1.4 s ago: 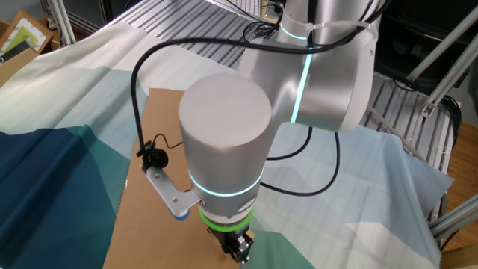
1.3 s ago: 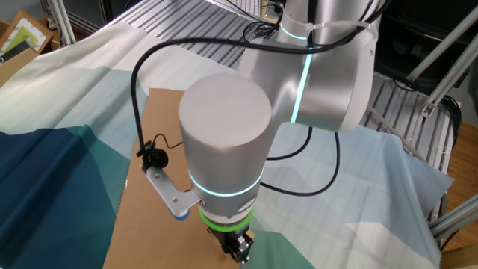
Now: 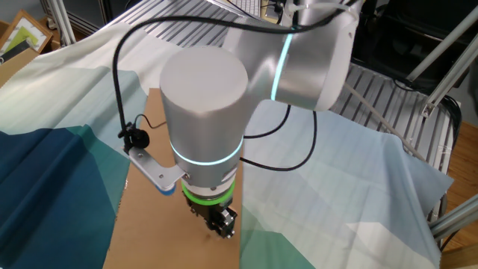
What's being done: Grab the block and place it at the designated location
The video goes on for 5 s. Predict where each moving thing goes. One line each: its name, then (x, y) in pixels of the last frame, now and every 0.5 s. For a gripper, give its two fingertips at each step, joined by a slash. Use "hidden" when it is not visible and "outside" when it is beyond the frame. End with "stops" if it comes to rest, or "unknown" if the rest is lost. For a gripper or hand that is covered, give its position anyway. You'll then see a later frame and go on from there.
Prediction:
wooden block: (217, 219) (210, 213) (205, 209) (202, 206) (201, 204) (195, 193) (192, 191) (187, 191) stops
black two-finger gripper: (229, 233)/(206, 214) (222, 226)/(199, 207) (216, 221)/(194, 203) (214, 218)/(191, 200) (212, 216)/(190, 197) (207, 203)/(184, 185) (203, 201)/(181, 183) (199, 200)/(177, 182) (199, 201)/(177, 184) (201, 203)/(176, 184) (207, 203)/(171, 178)

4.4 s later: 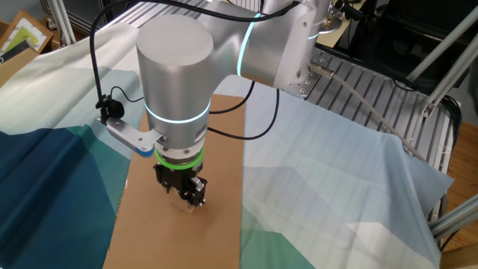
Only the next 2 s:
black two-finger gripper: (199, 203)/(178, 185) (207, 205)/(171, 179) (213, 198)/(175, 171) (223, 191)/(181, 163) (220, 187)/(178, 158)

